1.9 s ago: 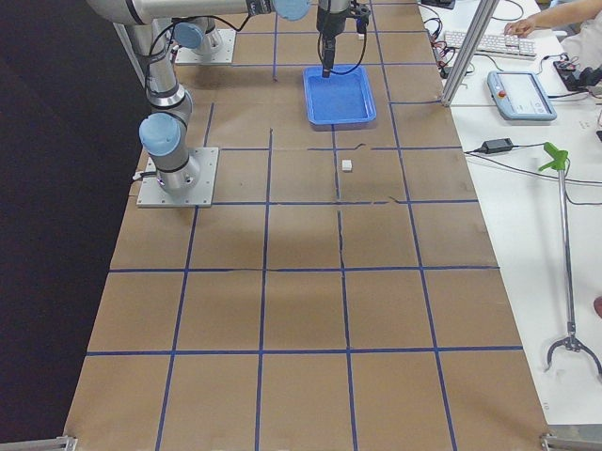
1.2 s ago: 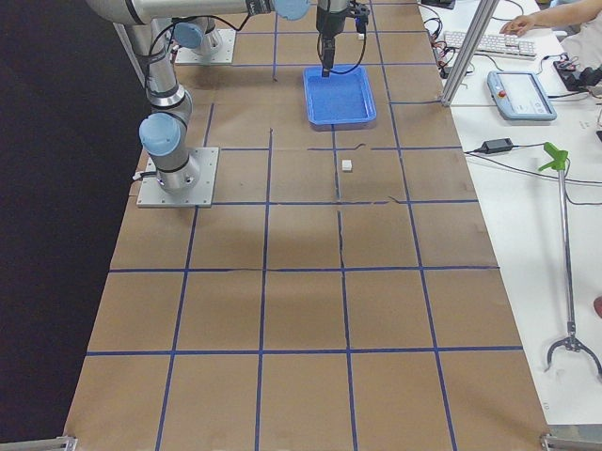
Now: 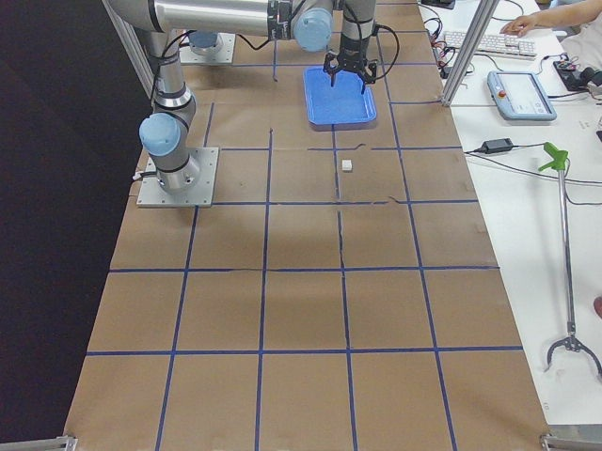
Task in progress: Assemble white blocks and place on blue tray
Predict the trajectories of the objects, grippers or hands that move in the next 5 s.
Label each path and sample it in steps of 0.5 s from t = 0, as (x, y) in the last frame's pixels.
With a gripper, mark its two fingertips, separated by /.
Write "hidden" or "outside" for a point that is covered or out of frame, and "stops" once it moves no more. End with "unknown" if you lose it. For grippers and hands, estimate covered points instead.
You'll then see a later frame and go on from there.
white block: hidden hidden hidden (362, 36) (360, 32) (354, 28) (337, 53) (334, 71) (332, 83) hidden hidden
robot's left gripper: (355, 10)/(356, 21) (359, 24)/(360, 35) (360, 28)/(361, 39) (360, 31)/(360, 37) (361, 26)/(362, 31) (352, 25)/(351, 29) (336, 48)/(331, 52) (334, 65)/(326, 66) (336, 83)/(328, 83) (339, 88)/(330, 89) (343, 81)/(326, 83)
robot's right gripper: (333, 84)/(361, 92) (349, 110)/(378, 111) (352, 117)/(380, 117) (346, 135)/(371, 135) (337, 158)/(362, 156) (335, 164)/(358, 162) (336, 165)/(355, 163) (342, 164)/(351, 163) (345, 155)/(354, 155) (335, 135)/(345, 135) (331, 118)/(340, 119)

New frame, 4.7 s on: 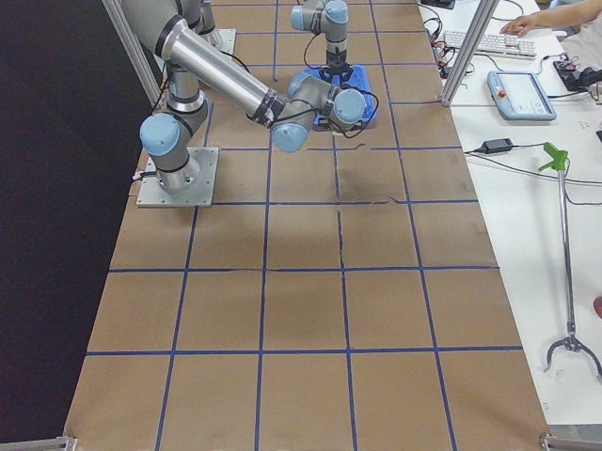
robot's left gripper: (339, 88)/(330, 89) (343, 69)/(323, 70) (317, 14)/(298, 17) outside outside outside stops
robot's right gripper: (332, 126)/(342, 127) (331, 115)/(340, 116) (331, 101)/(341, 101) (335, 88)/(344, 89) (334, 90)/(343, 90) (333, 94)/(341, 95) stops

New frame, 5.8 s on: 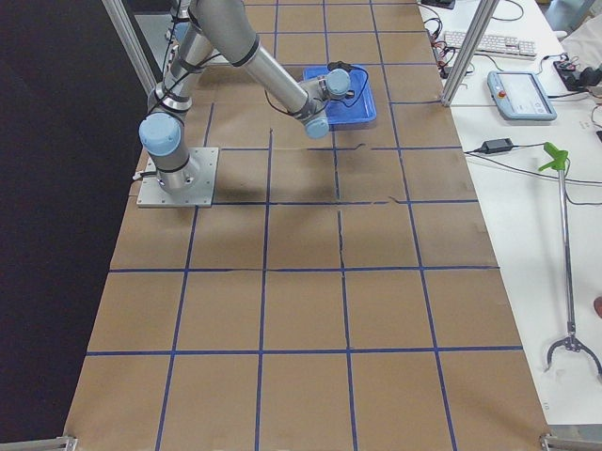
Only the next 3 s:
robot's right gripper: (331, 95)/(341, 96) (340, 86)/(361, 89) (344, 86)/(366, 94) (335, 87)/(355, 102) (323, 76)/(331, 95) (320, 59)/(321, 79) (321, 59)/(321, 78)

